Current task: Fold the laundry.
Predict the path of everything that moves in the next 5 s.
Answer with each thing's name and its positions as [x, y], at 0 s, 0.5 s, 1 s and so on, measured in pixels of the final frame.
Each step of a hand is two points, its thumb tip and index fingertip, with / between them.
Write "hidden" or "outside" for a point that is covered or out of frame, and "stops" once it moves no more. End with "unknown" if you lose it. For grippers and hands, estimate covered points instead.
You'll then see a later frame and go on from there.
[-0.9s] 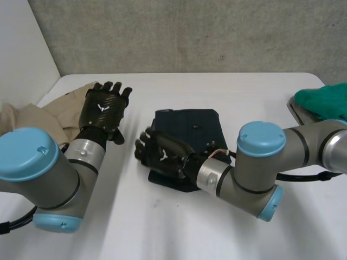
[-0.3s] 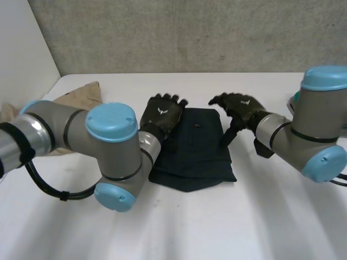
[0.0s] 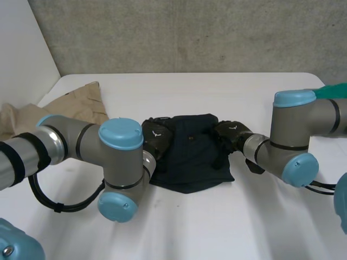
dark navy shorts: [189, 153] [187, 153] [185, 151] [190, 138] [282, 48] [320, 71] [328, 94] stops
tan shorts: [59, 122] [59, 122] [59, 122] [59, 122] [59, 122] [59, 122] [59, 122] [59, 122] [59, 122] [61, 120] [103, 132]
left black robot hand: [163, 169]/[172, 121] [181, 151]/[204, 87] [183, 139]/[217, 78] [183, 137]/[217, 82] [183, 136]/[218, 78] [187, 143]/[222, 84] [192, 147]/[228, 88] [194, 141]/[233, 79] [110, 86]/[114, 29] [73, 128]/[73, 105] [96, 138]/[102, 106]
right black robot hand: [215, 167]/[210, 132] [206, 185]/[195, 135] [200, 180]/[188, 134] [204, 149]/[195, 118] outside outside outside outside [264, 113]/[250, 58] [259, 165]/[237, 118] [255, 171]/[233, 126]

